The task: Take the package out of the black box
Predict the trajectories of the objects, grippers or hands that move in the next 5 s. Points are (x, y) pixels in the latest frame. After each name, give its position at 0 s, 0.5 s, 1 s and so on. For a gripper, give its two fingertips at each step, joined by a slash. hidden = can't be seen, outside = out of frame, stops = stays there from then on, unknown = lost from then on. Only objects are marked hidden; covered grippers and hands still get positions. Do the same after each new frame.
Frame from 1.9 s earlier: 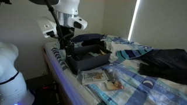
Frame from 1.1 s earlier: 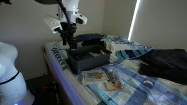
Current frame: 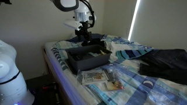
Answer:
gripper: (88, 45)/(80, 41) (88, 45)/(80, 41) (88, 48)/(81, 44) (92, 54)/(87, 50) (94, 60)/(89, 55) (94, 60)/(89, 55) (93, 61)/(88, 56) (94, 59)/(89, 54) (94, 56)/(89, 52) (93, 58)/(88, 54) (92, 57)/(90, 56)

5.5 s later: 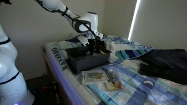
dark blue plastic-wrapped package: (86, 56) (90, 53) (94, 50) (99, 47) (102, 50) (105, 52) (107, 54) (105, 56) (105, 64) (104, 70) (103, 74)
gripper: (92, 55)/(92, 55) (95, 51)/(95, 50) (100, 44)/(100, 44) (107, 40)/(107, 40) (113, 40)/(112, 40) (120, 41)/(120, 40) (118, 47)/(118, 46) (115, 50)/(115, 50) (116, 58)/(116, 58) (113, 68)/(113, 68) (111, 74)/(111, 74)

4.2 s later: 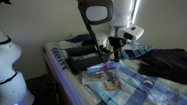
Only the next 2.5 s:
dark blue plastic-wrapped package: (105, 67) (104, 72) (102, 76) (101, 78) stops
gripper: (117, 62)/(117, 62) (110, 72)/(110, 71) (113, 74)/(113, 73) (125, 73)/(122, 64) (123, 52)/(119, 44) (118, 48)/(115, 41)

